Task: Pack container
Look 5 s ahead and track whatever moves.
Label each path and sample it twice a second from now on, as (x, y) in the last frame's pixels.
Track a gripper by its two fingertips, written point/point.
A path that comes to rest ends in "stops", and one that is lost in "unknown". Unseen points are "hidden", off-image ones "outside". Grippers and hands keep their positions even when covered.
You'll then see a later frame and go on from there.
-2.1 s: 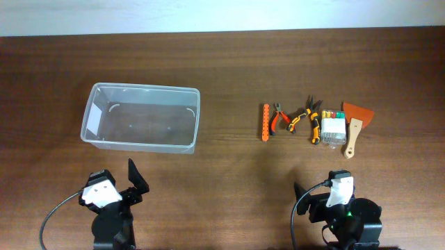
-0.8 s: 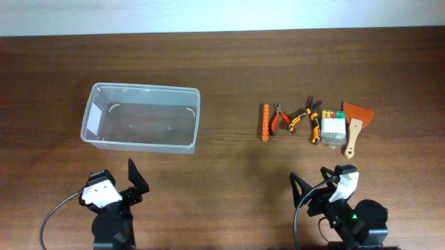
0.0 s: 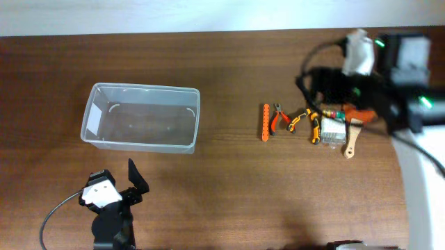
clear plastic container: (141, 117) (141, 117) (141, 117) (149, 121) (180, 127) stops
robot's right gripper: (291, 79)/(321, 80) (198, 113)/(231, 108) (182, 132)/(207, 127) (203, 135)/(216, 133) (234, 134)/(246, 134) (234, 94)/(260, 95) (341, 78)/(370, 89) (352, 118)/(377, 131) (341, 128)/(361, 139) (344, 127)/(358, 135) (346, 125)/(361, 133)

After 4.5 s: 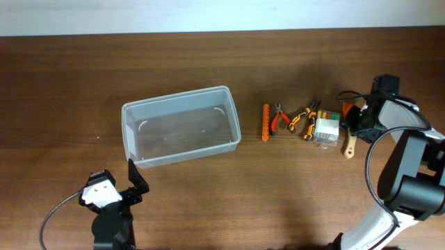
orange scraper with wooden handle: (356, 126) (356, 127) (357, 128) (343, 98) (250, 84) (187, 129) (193, 137) (196, 140) stops
robot's right gripper: (344, 127)/(358, 135) (346, 125)/(361, 133) (349, 129)/(358, 134) (358, 82)/(365, 86) (234, 96)/(240, 90) (186, 130)/(185, 122) (197, 133)/(205, 103) (310, 55)/(348, 49) (317, 111)/(344, 117) (313, 127)/(335, 133) (312, 128)/(334, 134)

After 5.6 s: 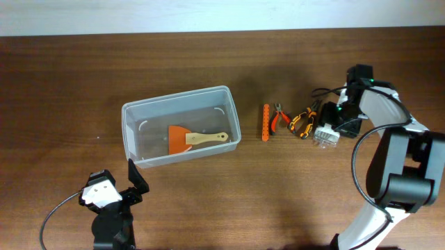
clear pack of colourful screwdrivers: (330, 129) (334, 130) (337, 129) (327, 111) (263, 81) (207, 118) stops
robot's right gripper: (321, 126)/(339, 133) (323, 126)/(343, 136) (325, 129)/(342, 137) (330, 100)/(347, 109) (241, 92)/(256, 80) (206, 130)/(208, 113) (206, 123)/(213, 94) (257, 55)/(291, 36) (303, 100)/(332, 107) (303, 127)/(320, 132) (302, 129)/(311, 132)

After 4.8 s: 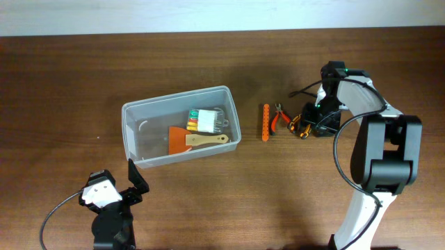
yellow and black long-nose pliers: (305, 120) (304, 122) (300, 64) (206, 98) (173, 125) (169, 125) stops
robot's right gripper: (300, 130)/(316, 136) (305, 130)/(307, 131) (302, 77)/(305, 78) (203, 113)/(203, 110) (181, 120)/(180, 115) (185, 101)/(192, 86) (305, 74)/(330, 72) (292, 111)/(310, 110) (284, 125)/(300, 124) (280, 130)/(294, 128) (288, 128)/(289, 128)

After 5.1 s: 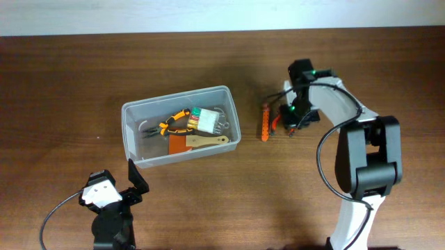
small red-handled cutters: (282, 119) (234, 67) (212, 94) (190, 120) (172, 142) stops
orange socket holder strip: (266, 122) (266, 122) (266, 122) (266, 122) (266, 122) (265, 124) (265, 125) (269, 126) (268, 86) (182, 104) (173, 123)
robot's right gripper: (290, 129)/(291, 129) (244, 76)/(244, 75) (187, 115)/(187, 114) (183, 117)/(183, 107) (246, 61)/(263, 52) (271, 104)/(286, 106) (261, 124)/(276, 125) (265, 124)/(271, 124) (266, 82)/(267, 82) (179, 105)/(180, 102) (173, 131)/(168, 106)

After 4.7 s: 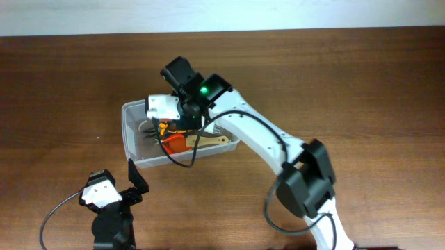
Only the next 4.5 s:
robot's right gripper: (176, 119)/(175, 117) (176, 131)/(181, 100) (243, 91)/(273, 55) (272, 113)/(307, 73) (277, 85)/(319, 47) (283, 169)/(314, 143) (280, 184)/(309, 164) stops

